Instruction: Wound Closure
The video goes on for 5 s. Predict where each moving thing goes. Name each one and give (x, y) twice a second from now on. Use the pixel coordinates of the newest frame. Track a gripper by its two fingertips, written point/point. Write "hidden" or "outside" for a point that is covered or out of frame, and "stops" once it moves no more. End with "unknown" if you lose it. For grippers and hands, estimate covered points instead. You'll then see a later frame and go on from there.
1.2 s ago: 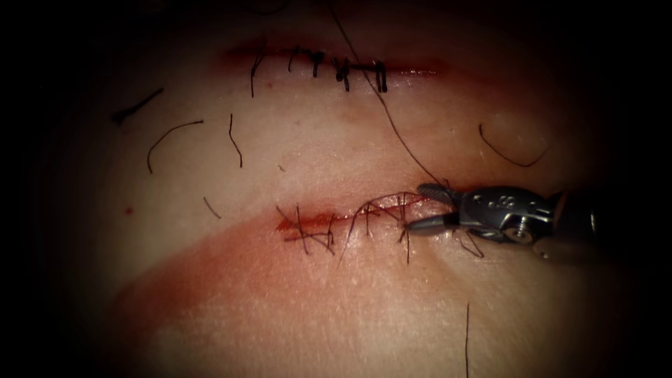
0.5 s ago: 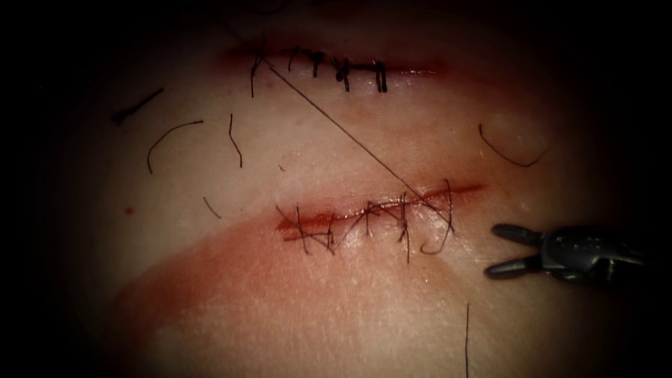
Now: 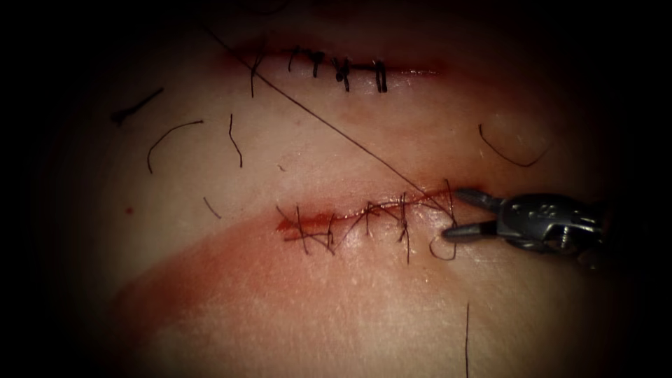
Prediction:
long black suture thread: (328, 124) (324, 118) (322, 118) (316, 121) (309, 125) (306, 126) (304, 125) (298, 126) (291, 127) (249, 140) (255, 183)
right gripper: (455, 192)/(442, 234) (418, 186)/(405, 225) (399, 183)/(384, 222) (429, 195)/(414, 237) (471, 212)/(457, 256) (459, 205)/(444, 249) (412, 184)/(396, 226) (392, 178)/(376, 218) (401, 182)/(385, 224) (465, 227)/(451, 272) (507, 272)/(494, 317)

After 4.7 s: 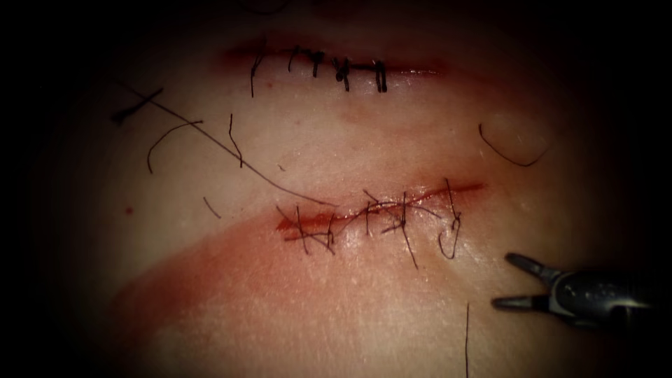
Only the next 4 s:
long black suture thread: (223, 148) (277, 206) (319, 250) (313, 248) (290, 277) stops
curved suture needle: hidden (174, 164) (295, 200) hidden (154, 331) stops
left gripper: outside (228, 175)/(232, 200) (319, 189)/(323, 207) (225, 147)/(249, 238) (206, 106)/(240, 220) (314, 177)/(332, 267) (315, 181)/(325, 265) (316, 184)/(319, 263) (317, 188)/(312, 261)
right gripper: (506, 256)/(492, 303) (508, 282)/(495, 327) (498, 285)/(483, 330) (490, 286)/(477, 330) (466, 288)/(452, 334) (484, 255)/(467, 303) (478, 237)/(465, 288) (471, 219)/(462, 273) (465, 202)/(460, 258)

